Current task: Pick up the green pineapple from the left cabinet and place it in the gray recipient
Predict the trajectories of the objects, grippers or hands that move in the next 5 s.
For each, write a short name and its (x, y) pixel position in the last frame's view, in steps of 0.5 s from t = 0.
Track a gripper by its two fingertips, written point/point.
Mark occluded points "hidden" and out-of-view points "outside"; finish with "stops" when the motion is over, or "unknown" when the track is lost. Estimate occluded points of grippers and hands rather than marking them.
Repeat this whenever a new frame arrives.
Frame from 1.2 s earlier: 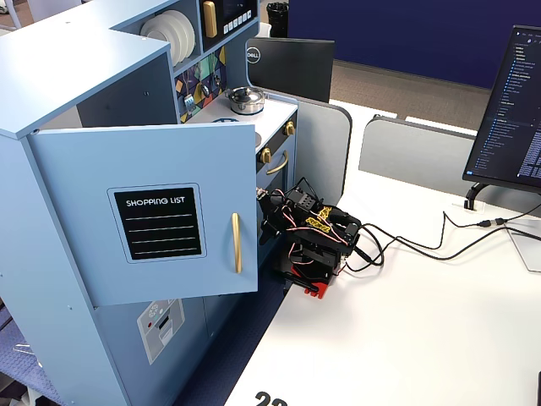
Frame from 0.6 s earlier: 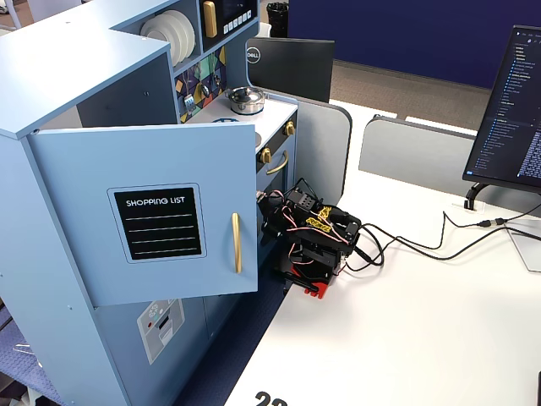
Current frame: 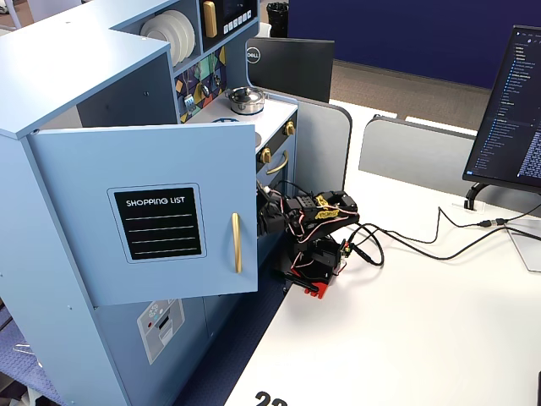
green toy pineapple: hidden hidden hidden hidden hidden hidden hidden (217, 129) (215, 117) hidden hidden
black robot gripper: (215, 220)/(218, 239) (195, 214)/(199, 235) (176, 209)/(180, 230) (164, 208)/(167, 225) (161, 209)/(163, 219) (183, 202)/(184, 212) (213, 169)/(211, 179) (214, 128)/(208, 136) (202, 116)/(194, 126) (197, 118)/(190, 135) (209, 131)/(203, 147)

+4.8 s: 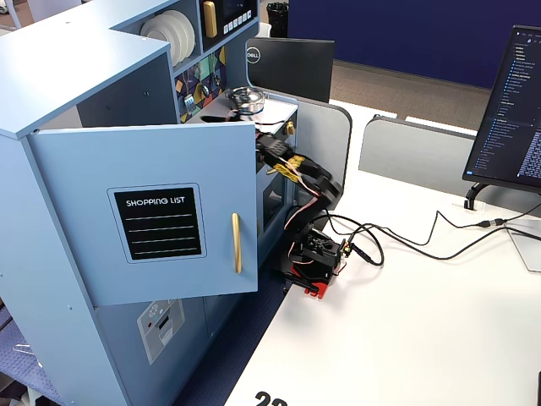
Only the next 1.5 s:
black robot gripper: (201, 118)/(194, 135) (221, 150)/(215, 164) (225, 191)/(222, 197) (227, 201)/(225, 206)

